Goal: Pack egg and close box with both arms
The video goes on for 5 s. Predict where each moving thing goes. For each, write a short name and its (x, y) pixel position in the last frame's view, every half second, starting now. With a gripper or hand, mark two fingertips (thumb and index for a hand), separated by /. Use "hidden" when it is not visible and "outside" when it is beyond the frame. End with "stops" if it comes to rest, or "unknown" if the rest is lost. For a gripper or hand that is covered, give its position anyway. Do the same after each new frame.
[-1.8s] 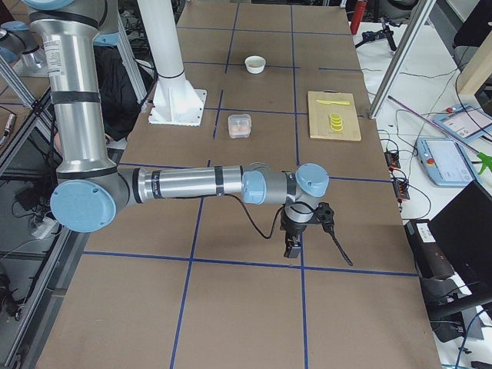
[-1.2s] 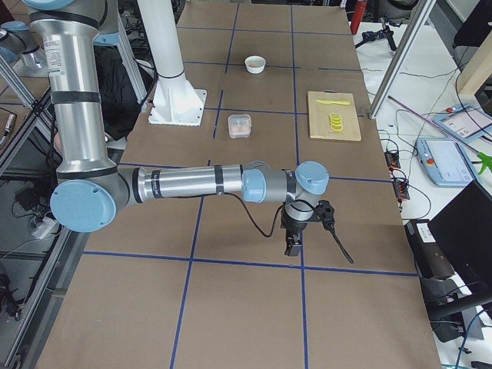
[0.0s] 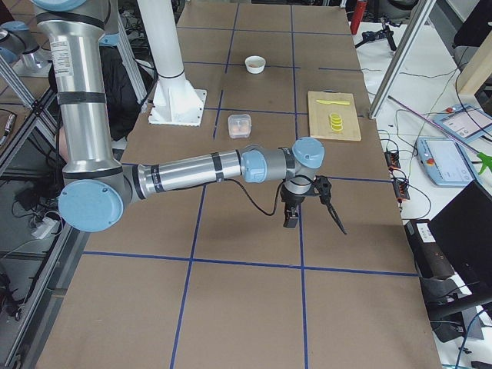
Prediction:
robot's left gripper: outside/(289, 2) outside/(293, 2) (288, 15)/(281, 17) (272, 38)/(271, 41) (262, 50)/(262, 53) (254, 59)/(253, 63) (253, 61)/(251, 65) (254, 62)/(252, 66) (254, 63)/(252, 67) stops

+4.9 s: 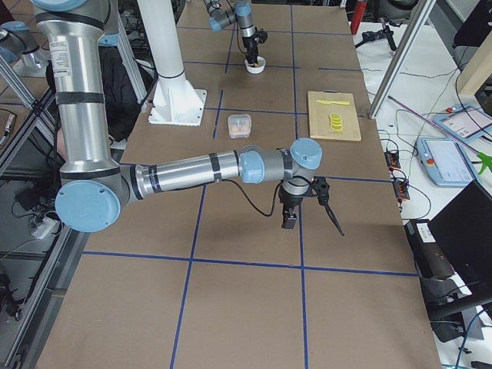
brown egg: (254, 65) (261, 62) (268, 59) (274, 56) (274, 68) (263, 88) (249, 106) (244, 111) (239, 115) (239, 118) (239, 121)
robot's left gripper: (255, 65)/(252, 69) (255, 64)/(253, 68) (267, 54)/(264, 58) (276, 55)/(271, 58) (282, 64)/(275, 67) (265, 89)/(257, 91) (252, 109)/(244, 111) (246, 114)/(237, 116) (243, 115)/(235, 117) (244, 113)/(230, 116) (249, 109)/(232, 113)

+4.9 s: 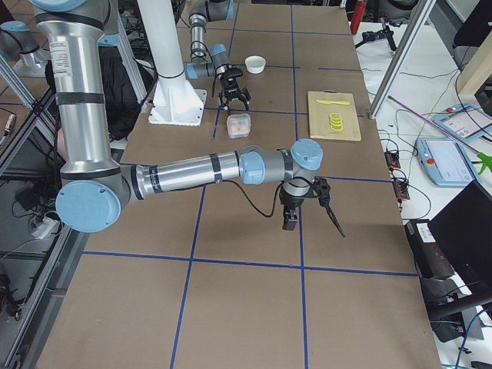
hand on the left: outside outside outside outside outside (72, 150)/(68, 157) (77, 146)/(75, 154) (81, 143)/(81, 150) (81, 145)/(81, 154) (78, 151)/(76, 161) outside
robot's left gripper: (247, 111)/(230, 115) (271, 97)/(254, 100) (298, 56)/(286, 62) (309, 17)/(302, 26) outside/(296, 3) outside stops
robot's right gripper: (283, 205)/(285, 228) (287, 200)/(290, 223) (302, 186)/(305, 208) (306, 182)/(309, 203) (305, 167)/(310, 187) (288, 143)/(293, 161) (261, 128)/(264, 139) (242, 130)/(242, 132) (238, 128)/(238, 130) (239, 119)/(239, 122) (244, 120)/(244, 122)

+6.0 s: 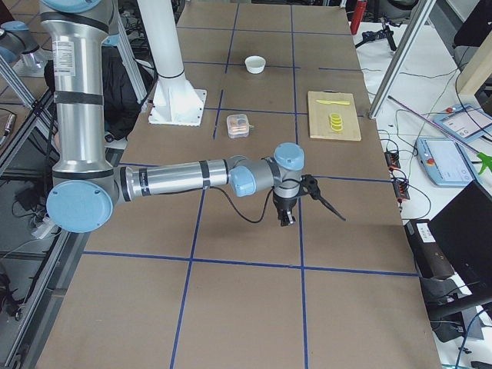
hand on the right: outside outside outside outside (86, 141)/(84, 151) (86, 141)/(84, 151) (87, 142)/(85, 152) (88, 143)/(86, 153) (89, 145)/(88, 155) (89, 147)/(90, 158) (90, 148)/(91, 159)
robot's right gripper: (281, 219)/(283, 224) (287, 232)/(294, 252) (277, 237)/(282, 263) (271, 244)/(274, 270) (271, 246)/(275, 273) (271, 245)/(274, 271) stops

